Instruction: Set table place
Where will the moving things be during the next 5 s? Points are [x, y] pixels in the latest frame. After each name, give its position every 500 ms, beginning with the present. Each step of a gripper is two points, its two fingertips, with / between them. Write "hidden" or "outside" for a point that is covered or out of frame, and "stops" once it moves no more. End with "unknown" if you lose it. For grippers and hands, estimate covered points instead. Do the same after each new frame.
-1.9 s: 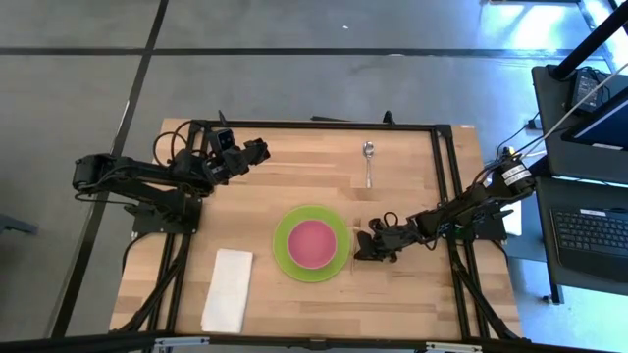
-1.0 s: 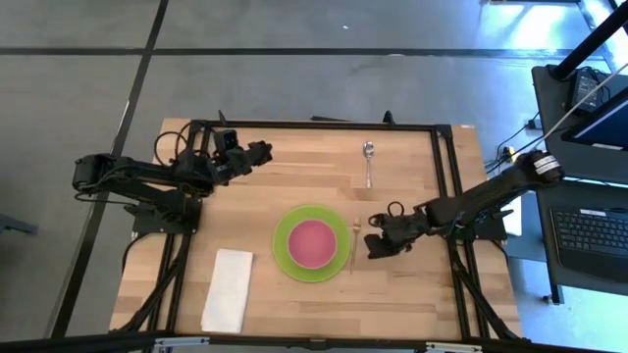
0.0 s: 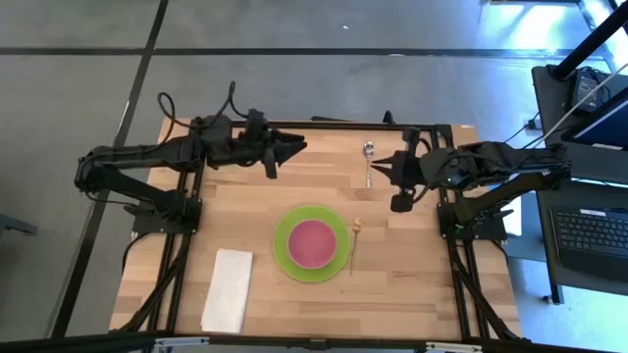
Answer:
robot's left gripper: [304, 138]/[306, 144] [314, 153]/[316, 160] [321, 152]/[325, 158] [346, 155]/[351, 159] [362, 162]/[369, 165] [373, 161]/[380, 162] [359, 159]/[367, 160] [352, 152]/[360, 155] [328, 120]/[336, 125] [315, 108]/[323, 114] [315, 109]/[324, 116]
robot's right gripper: [371, 165]/[372, 163] [365, 159]/[365, 156] [370, 160]/[371, 158] [397, 161]/[400, 159] [398, 155]/[402, 150] [399, 155]/[402, 150] [395, 157]/[399, 153] [409, 168]/[414, 165] [378, 170]/[382, 169] [364, 166]/[368, 165] [366, 166]/[370, 166]

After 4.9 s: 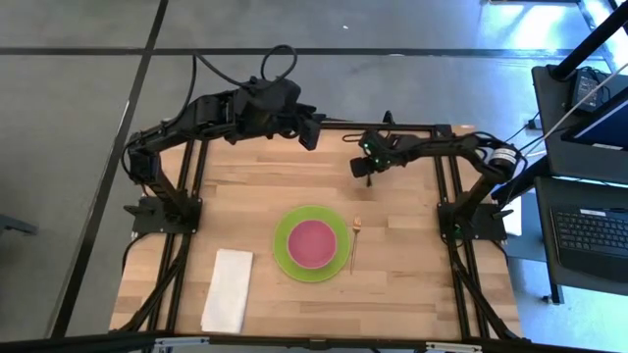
silver metal spoon: [368, 162] [369, 164] [369, 168] [365, 191] [361, 214] [345, 234] [333, 244] [327, 244] [322, 247] stops
robot's left gripper: [315, 109]/[324, 116] [315, 108]/[324, 115] [315, 108]/[323, 115] [302, 99]/[310, 106] [299, 94]/[307, 101] [293, 102]/[300, 112] [261, 85]/[269, 94] [263, 89]/[271, 99] [263, 93]/[271, 103] stops
robot's right gripper: [365, 168]/[370, 167] [366, 169]/[371, 168] [369, 176]/[370, 176] [371, 193]/[372, 193] [363, 217]/[363, 216] [348, 238]/[348, 238] [333, 248]/[334, 248] [331, 248]/[332, 247] [327, 252]/[327, 251] [329, 254]/[329, 254] [323, 256]/[325, 253]

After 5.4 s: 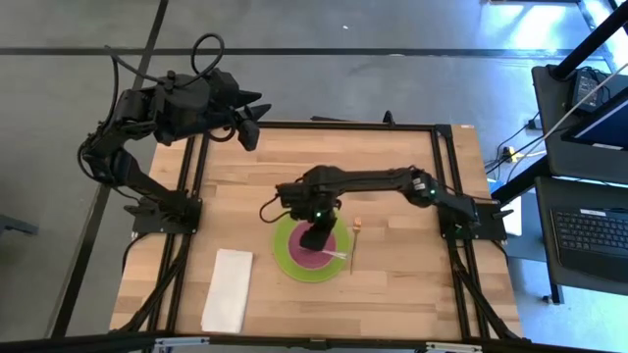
robot's left gripper: [261, 96]/[270, 106] [244, 91]/[251, 101] [170, 98]/[177, 106] [146, 111]/[152, 116] [219, 170]/[215, 180] [241, 183]/[241, 189] [238, 189]/[234, 199] [230, 189]/[226, 199] [226, 201]/[221, 212] [232, 187]/[229, 197] [244, 194]/[241, 204]
robot's right gripper: [323, 245]/[324, 242] [361, 186]/[361, 182] [494, 151]/[492, 145] [514, 159]/[512, 153] [468, 195]/[464, 190] [427, 201]/[425, 198] [436, 219]/[432, 215] [443, 215]/[439, 211] [420, 219]/[416, 215] [414, 219]/[410, 215] [412, 220]/[408, 216]

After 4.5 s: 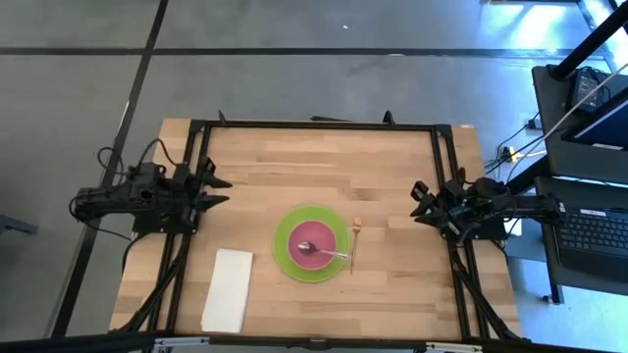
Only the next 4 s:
robot's left gripper: [232, 187]/[229, 197] [244, 194]/[241, 204] [250, 197]/[248, 206] stops

